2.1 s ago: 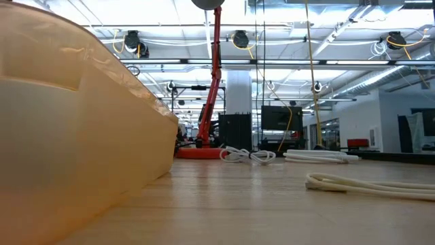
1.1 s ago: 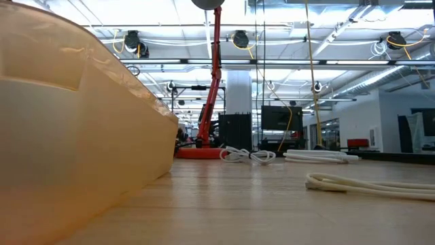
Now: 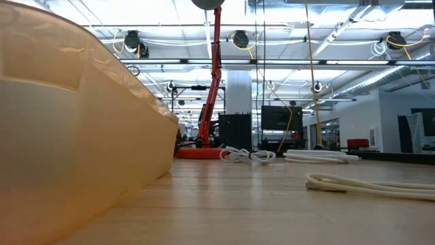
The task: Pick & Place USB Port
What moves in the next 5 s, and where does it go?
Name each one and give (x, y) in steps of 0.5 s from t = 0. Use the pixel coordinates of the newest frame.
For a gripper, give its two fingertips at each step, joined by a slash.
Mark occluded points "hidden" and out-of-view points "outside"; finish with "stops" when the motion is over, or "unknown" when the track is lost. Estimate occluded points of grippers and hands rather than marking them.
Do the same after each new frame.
left gripper: outside outside outside (58, 18)/(118, 22) (85, 24)/(134, 21) (96, 27)/(138, 22) (97, 28)/(137, 22) (95, 27)/(136, 21) (90, 26)/(130, 17) (85, 28)/(123, 17) (77, 26)/(106, 11)
right gripper: outside outside outside outside outside outside (239, 1)/(245, 10) (247, 12)/(255, 24) outside outside outside

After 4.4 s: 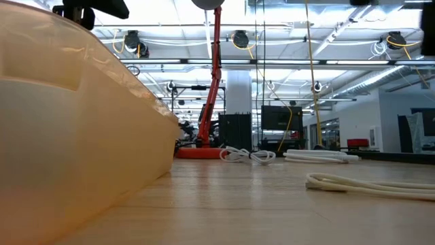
cream bundled USB cable: (379, 187) (379, 187) (384, 188) (372, 160) hidden hidden hidden hidden hidden hidden hidden
left gripper: (87, 28)/(126, 18) (79, 27)/(110, 12) (73, 26)/(100, 9) outside outside outside outside outside outside outside outside
right gripper: outside outside outside outside outside outside outside outside (71, 143)/(85, 146) (69, 141)/(87, 146) (58, 128)/(96, 144)

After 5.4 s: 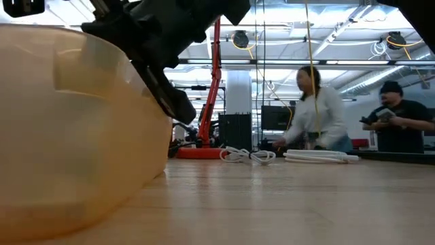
white looped cable with black tie: (247, 156) (247, 156) (247, 156) (247, 156) (247, 156) (253, 156) (238, 116) (207, 56) hidden hidden hidden
right gripper: (58, 109)/(99, 133) (71, 49)/(99, 60) outside outside (247, 142)/(259, 144) (254, 153)/(264, 152) (240, 120)/(249, 120) (211, 54)/(219, 59) outside outside outside

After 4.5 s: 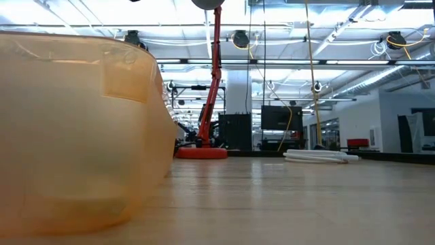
left gripper: outside outside outside (16, 11)/(35, 29) (10, 88)/(27, 94) (24, 126)/(42, 128) (32, 137)/(51, 139) (37, 146)/(60, 147) (40, 152)/(70, 154) (46, 157)/(80, 158) (46, 165)/(82, 166)

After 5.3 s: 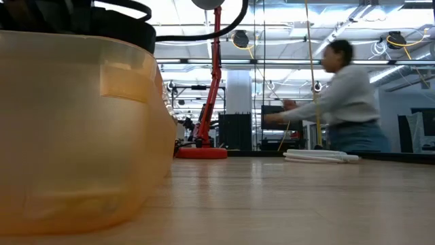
translucent orange plastic bin: (80, 133) (80, 133) (80, 133) (80, 133) (80, 133) (80, 133) (80, 133) (80, 133) (97, 133) (119, 133) (121, 136)
left gripper: (44, 178)/(82, 178) (41, 170)/(78, 170) (44, 179)/(81, 179) (47, 189)/(82, 189) (45, 191)/(79, 191) (39, 191)/(73, 191) (29, 182)/(60, 182) (27, 175)/(58, 175) (27, 175)/(58, 175) (27, 177)/(58, 177) (44, 170)/(71, 170)

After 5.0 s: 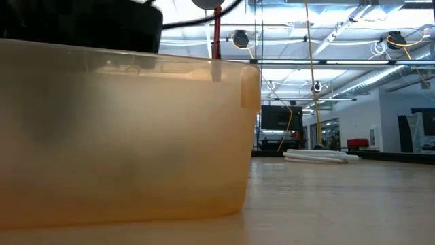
translucent orange plastic bin: (121, 136) (121, 136) (121, 136) (121, 136) (120, 137) (119, 138) (120, 139) (122, 139) (119, 133) (116, 126) (114, 124)
left gripper: (44, 170)/(71, 170) (63, 168)/(88, 168) (78, 167)/(102, 167) (76, 167)/(99, 167) (77, 169)/(101, 169) (80, 160)/(107, 160) (85, 149)/(114, 149) (78, 174)/(102, 174) (54, 171)/(82, 171) (30, 168)/(62, 168) outside

